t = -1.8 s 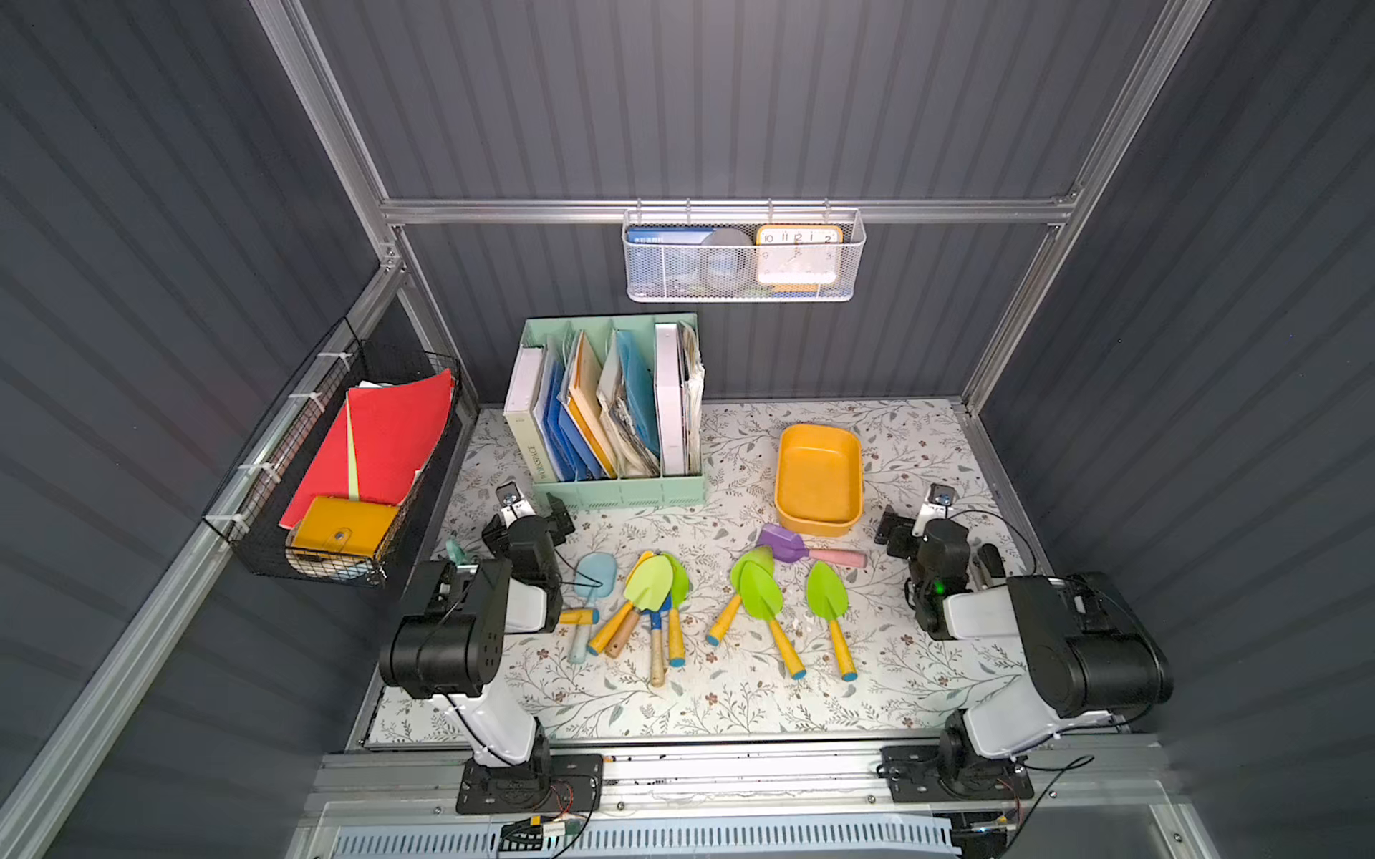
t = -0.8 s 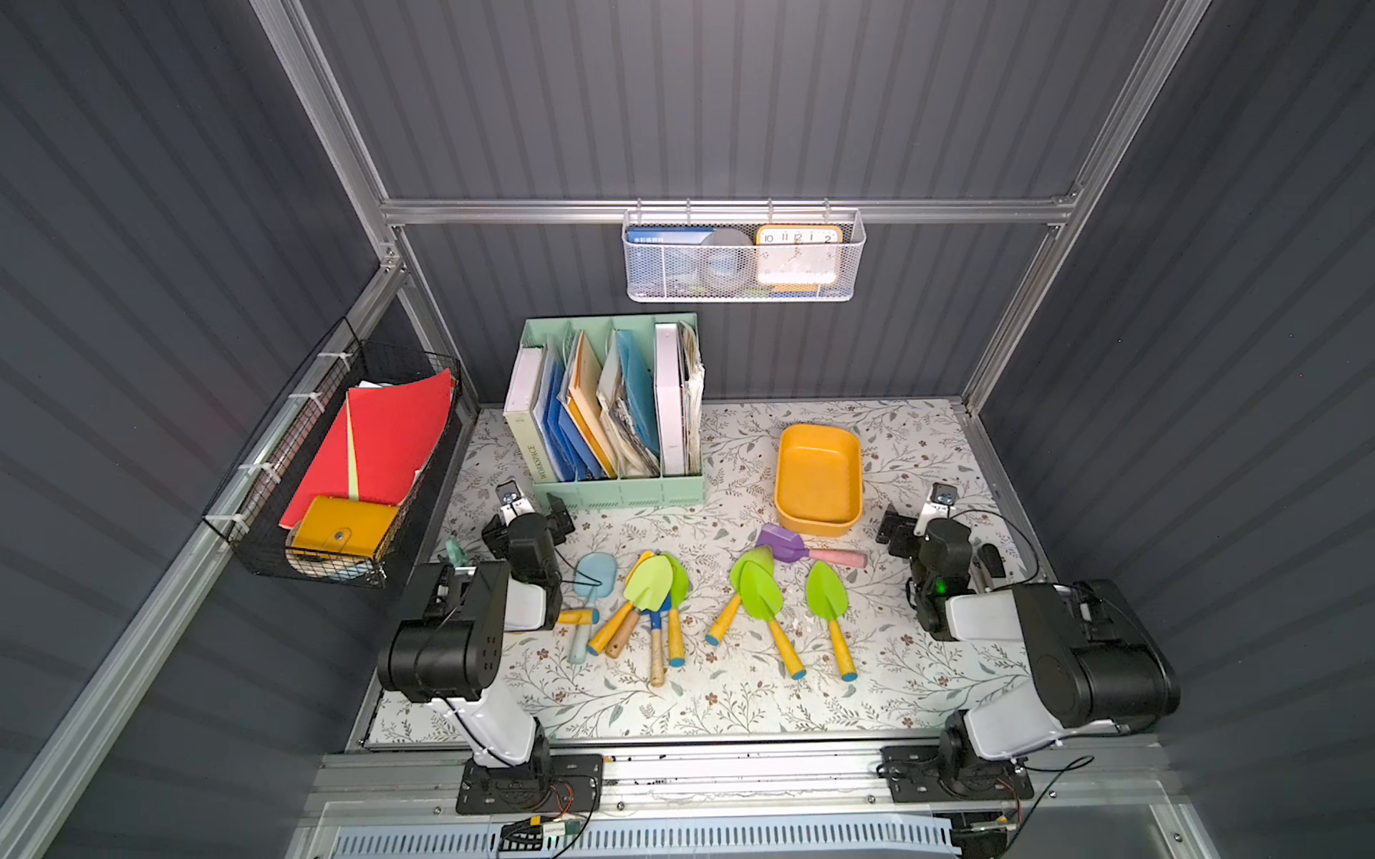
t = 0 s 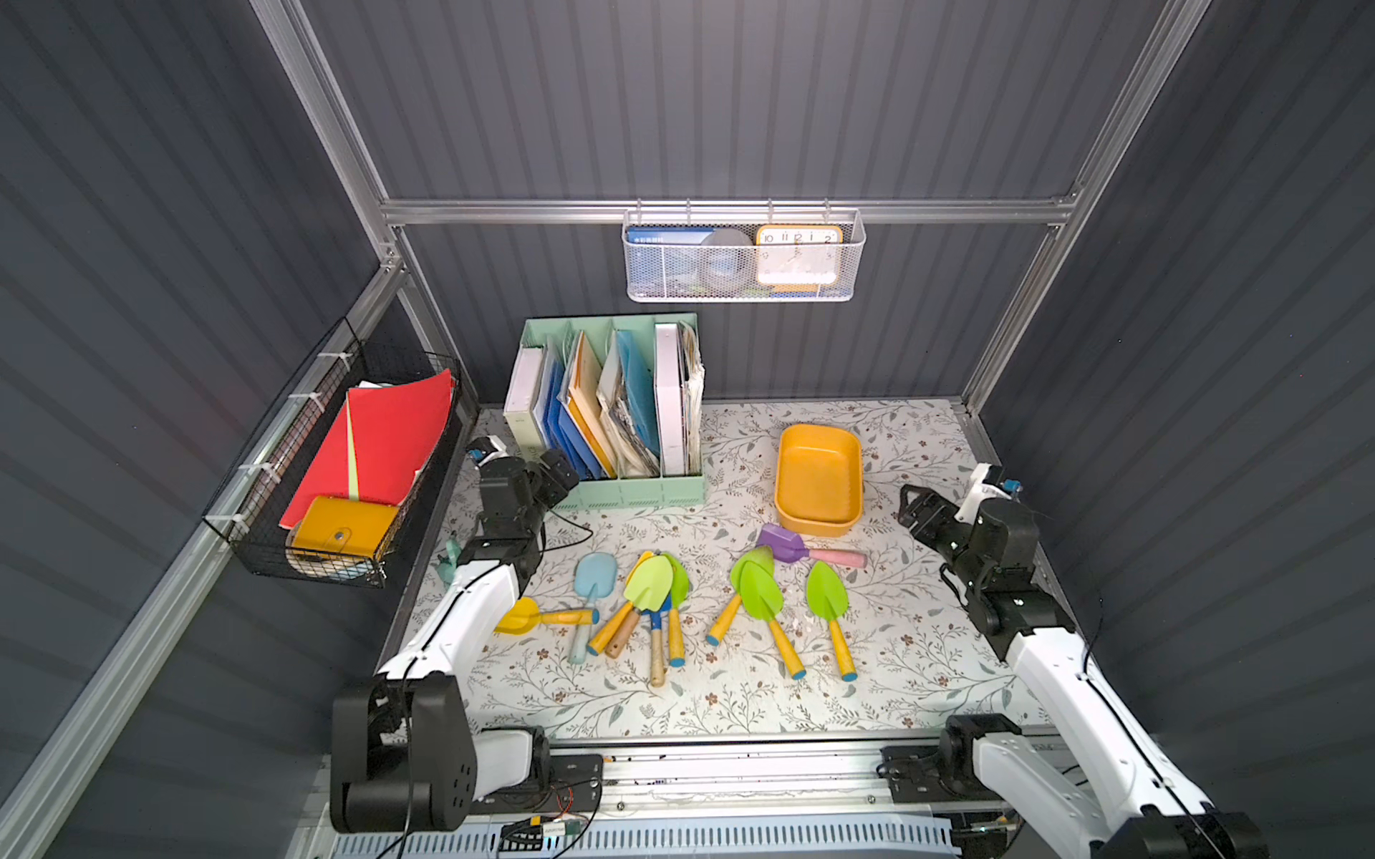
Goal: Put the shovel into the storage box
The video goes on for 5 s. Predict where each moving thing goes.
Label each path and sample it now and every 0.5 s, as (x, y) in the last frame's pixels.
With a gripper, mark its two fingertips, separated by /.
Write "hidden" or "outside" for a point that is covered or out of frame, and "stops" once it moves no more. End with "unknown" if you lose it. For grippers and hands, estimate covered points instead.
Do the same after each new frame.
green shovel with yellow handle: (769, 612) (769, 612) (769, 612) (769, 612) (769, 613) (767, 609) (775, 576) (802, 508) (820, 467) (827, 467) (830, 473)
robot's left gripper: (524, 484)/(561, 455) (610, 530)/(640, 514) (651, 556)/(677, 546) (660, 563)/(687, 553) (662, 562)/(689, 552) (662, 565)/(689, 555) (664, 564)/(691, 554) (670, 564)/(697, 554) stops
robot's right gripper: (905, 488)/(940, 507) (853, 537)/(878, 548) (811, 586)/(837, 591) (771, 631)/(798, 628) (768, 645)/(789, 639) (773, 641)/(785, 638) (772, 611)/(784, 608) (802, 524)/(814, 524) (816, 481)/(827, 484) (825, 477)/(835, 479) (827, 490)/(838, 491)

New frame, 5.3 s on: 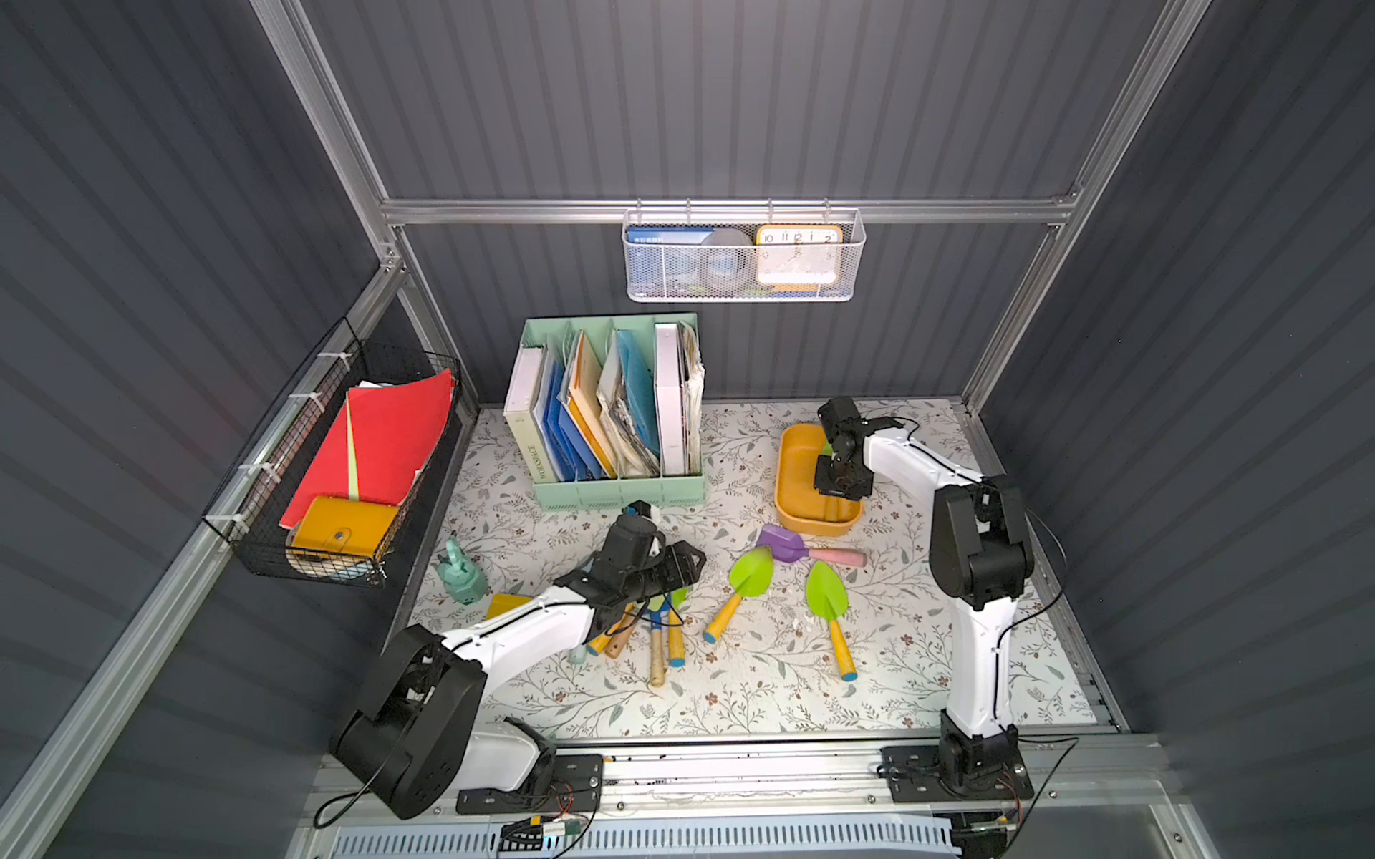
green shovel with yellow handle: (831, 477) (834, 479) (835, 482) (839, 487) (850, 500) (855, 503) (847, 501) (837, 498) stops
orange storage box: (819, 479) (819, 479) (821, 480) (827, 484) (841, 492) (842, 494) (836, 494) (829, 494) stops
robot's left gripper: (677, 567)/(704, 558) (677, 567)/(704, 558) (678, 568)/(704, 558) (678, 567)/(704, 557) (679, 565)/(705, 556) (681, 568)/(707, 559) (679, 569)/(706, 559) (679, 569)/(705, 560) (679, 570)/(705, 560) (694, 580)/(721, 574) (706, 596)/(736, 594)
robot's right gripper: (828, 491)/(842, 493) (820, 484)/(839, 487) (774, 495)/(796, 498) (773, 512)/(787, 512) (791, 523)/(802, 523) (784, 491)/(807, 492) (789, 488)/(799, 489) (780, 495)/(784, 495) (771, 495)/(787, 495) (796, 507)/(819, 507) (823, 608)/(855, 609)

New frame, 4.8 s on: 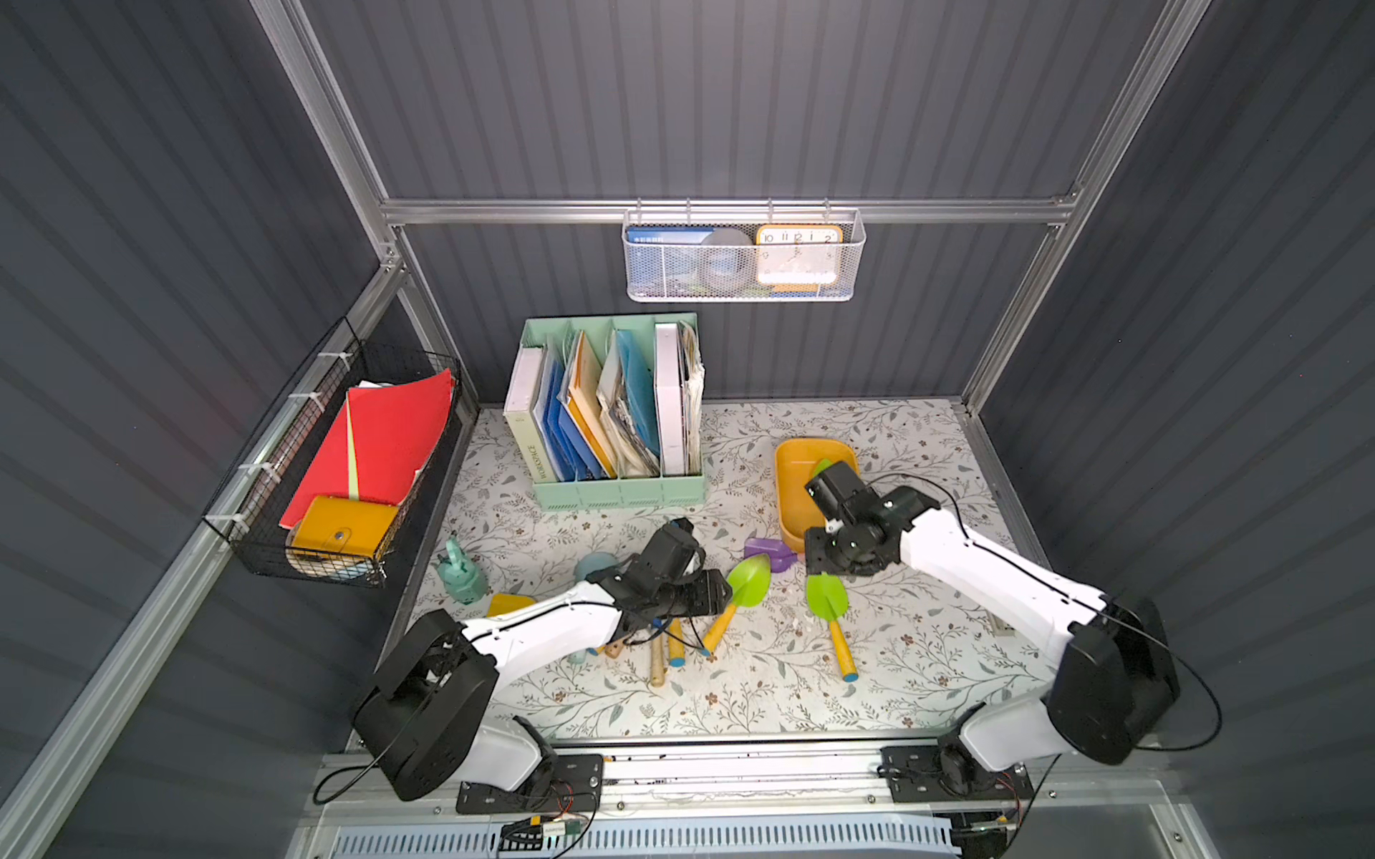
green shovel with yellow handle: (831, 612) (831, 612) (831, 615) (829, 622) (817, 595) (812, 500) (810, 476) (810, 483) (809, 487) stops
robot's right gripper: (808, 560)/(838, 560) (831, 632)/(861, 634) (827, 641)/(842, 643) (828, 650)/(840, 650) (816, 624)/(828, 624) (809, 528)/(821, 528) (810, 493)/(821, 493) stops

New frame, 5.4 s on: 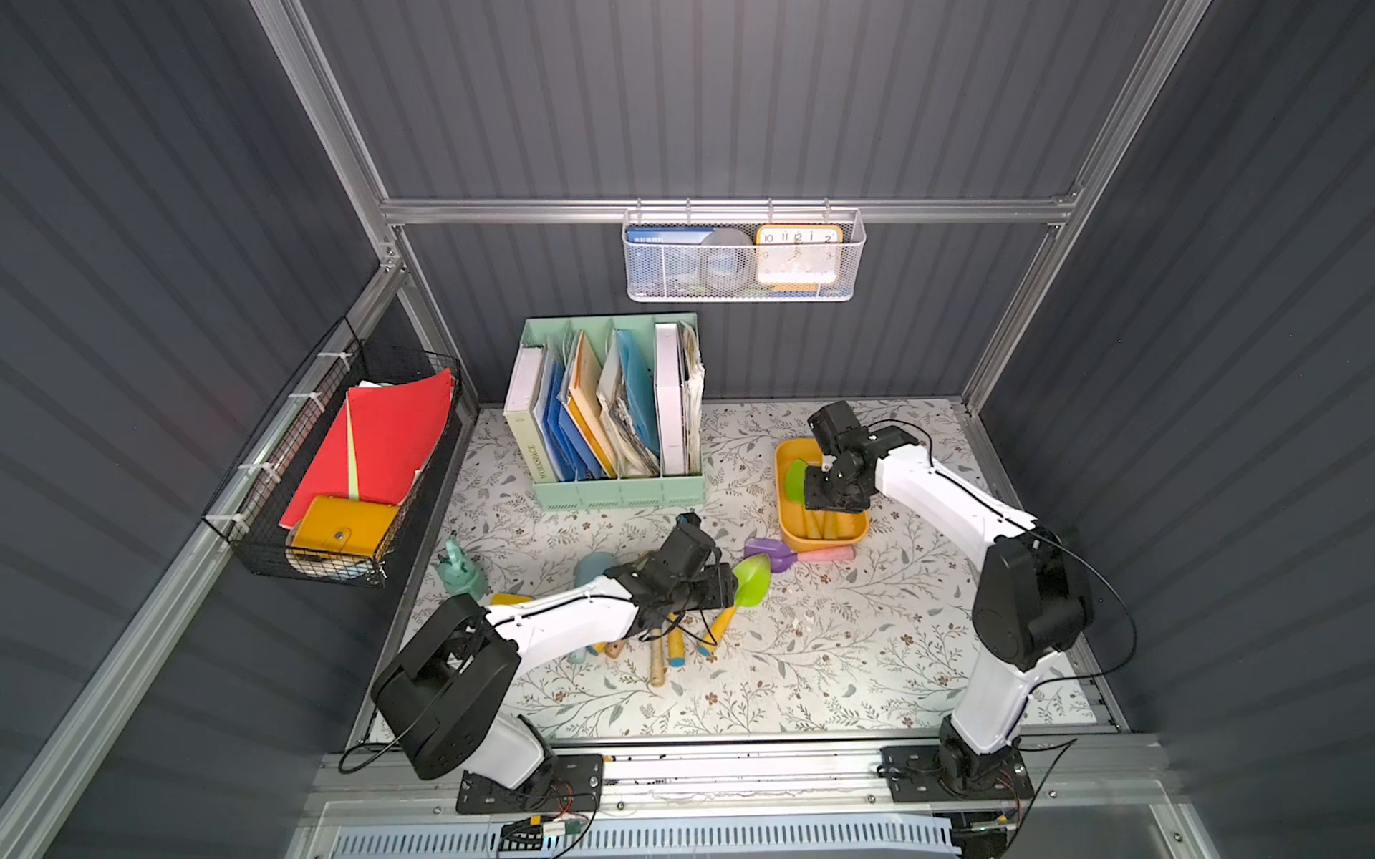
green shovel with yellow handle: (739, 599) (737, 599) (737, 599) (737, 599) (734, 596) (739, 583) (752, 551) (761, 541) (771, 529) (800, 481) (804, 469)
robot's left gripper: (706, 585)/(736, 583) (703, 596)/(730, 595) (701, 618)/(728, 619) (700, 636)/(725, 641) (712, 639)/(725, 642) (726, 624)/(739, 626) (741, 599)/(755, 601) (747, 591)/(761, 593) (741, 588)/(773, 592) (729, 583)/(762, 587) (726, 587)/(758, 589)
robot's right gripper: (809, 501)/(833, 502) (819, 538)/(845, 540) (816, 574)/(842, 577) (802, 582)/(827, 586) (799, 586)/(823, 590) (784, 575)/(807, 581) (753, 565)/(771, 576) (751, 565)/(758, 570) (756, 564)/(763, 568) (801, 503)/(808, 508) (801, 484)/(808, 487)

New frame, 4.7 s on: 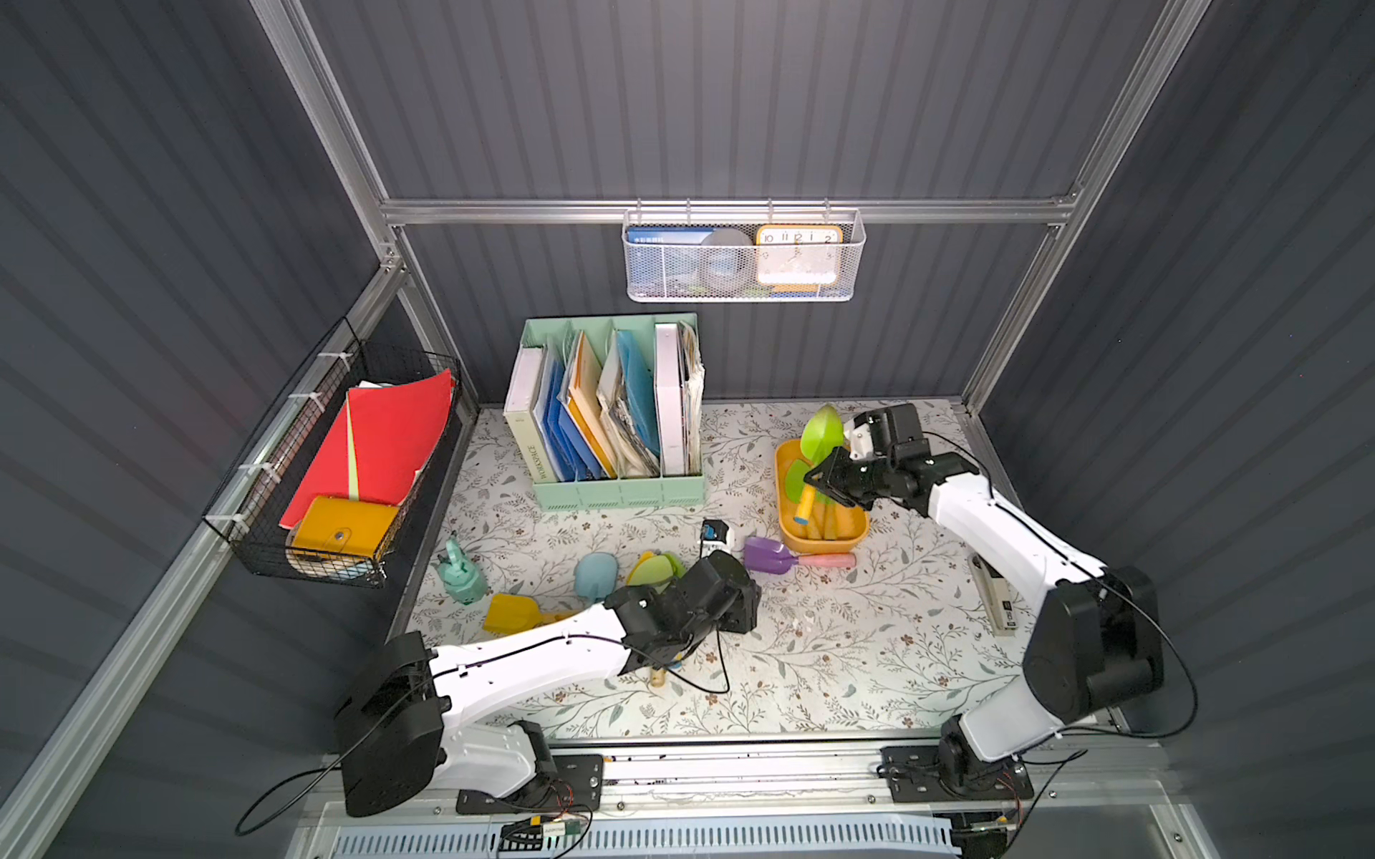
green shovel with yellow handle: (814, 457) (799, 475) (795, 487) stops
purple shovel with pink handle: (793, 558) (793, 558) (793, 558) (793, 558) (793, 558) (793, 558) (793, 558) (793, 558) (776, 558) (764, 558) (763, 560)
robot's right gripper: (806, 480)/(814, 484) (796, 491)/(803, 494) (791, 505)/(798, 508) (790, 507)/(804, 512) (808, 487)/(826, 493) (831, 533)/(868, 544) (833, 558)/(879, 571) (820, 551)/(862, 560) (803, 564)/(842, 567) (783, 592)/(822, 585) (772, 594)/(799, 584)

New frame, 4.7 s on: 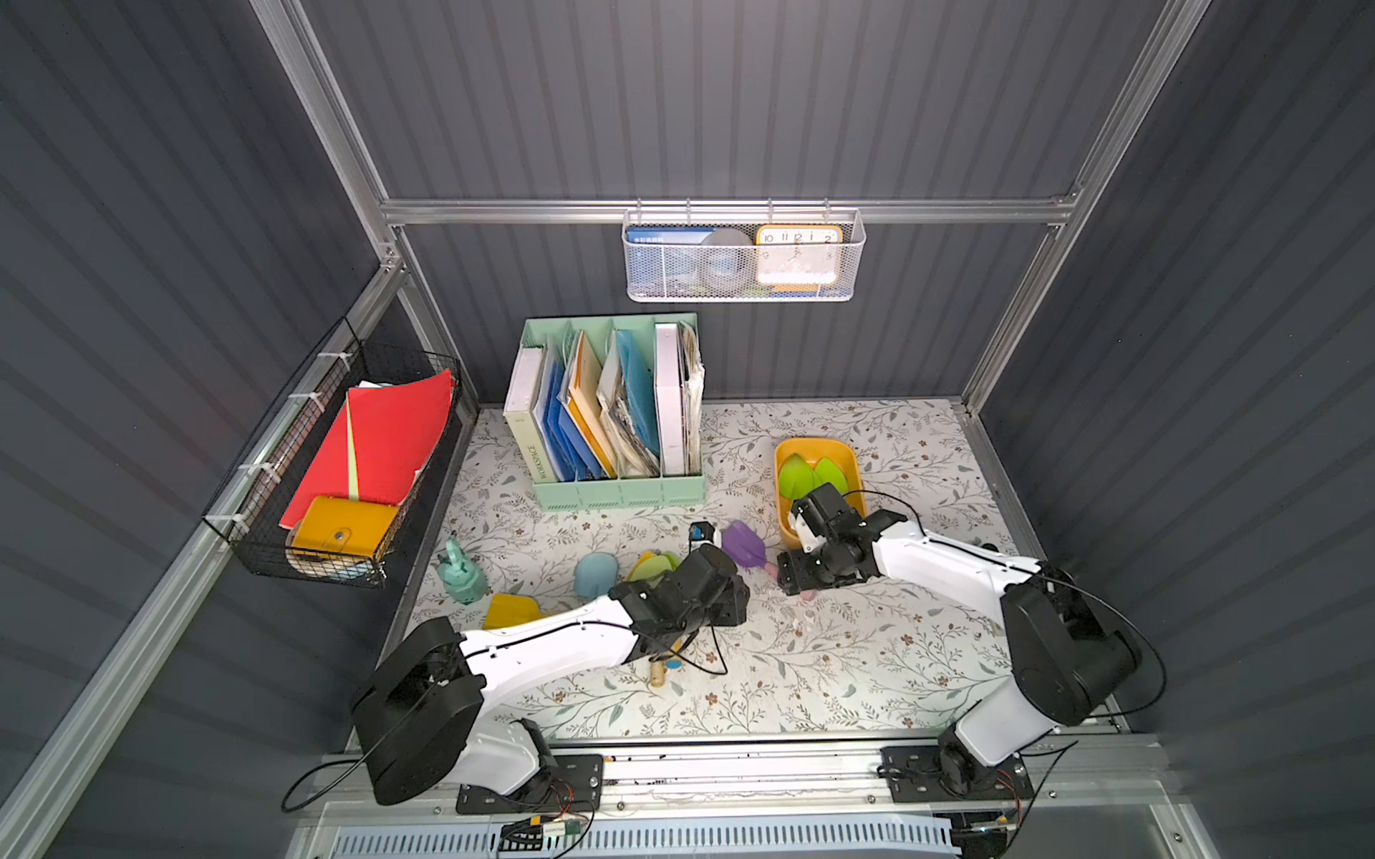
purple shovel with pink handle: (763, 558) (763, 562) (758, 560) (763, 531) (803, 496) (825, 485) stops
robot's left gripper: (718, 591)/(748, 591) (715, 593)/(744, 592) (713, 593)/(741, 592) (711, 589)/(740, 587) (714, 590)/(743, 588) (715, 591)/(744, 590) (715, 591)/(744, 590) (715, 591)/(744, 590) (715, 591)/(744, 590) (705, 590)/(734, 588) (670, 592)/(698, 587)
robot's right gripper: (780, 583)/(816, 575) (770, 598)/(792, 589) (765, 604)/(776, 598) (766, 576)/(778, 571) (800, 539)/(813, 537) (821, 517)/(834, 517) (828, 515)/(841, 516) (827, 515)/(840, 515) (822, 514)/(844, 515) (822, 504)/(845, 505) (807, 529)/(831, 531)

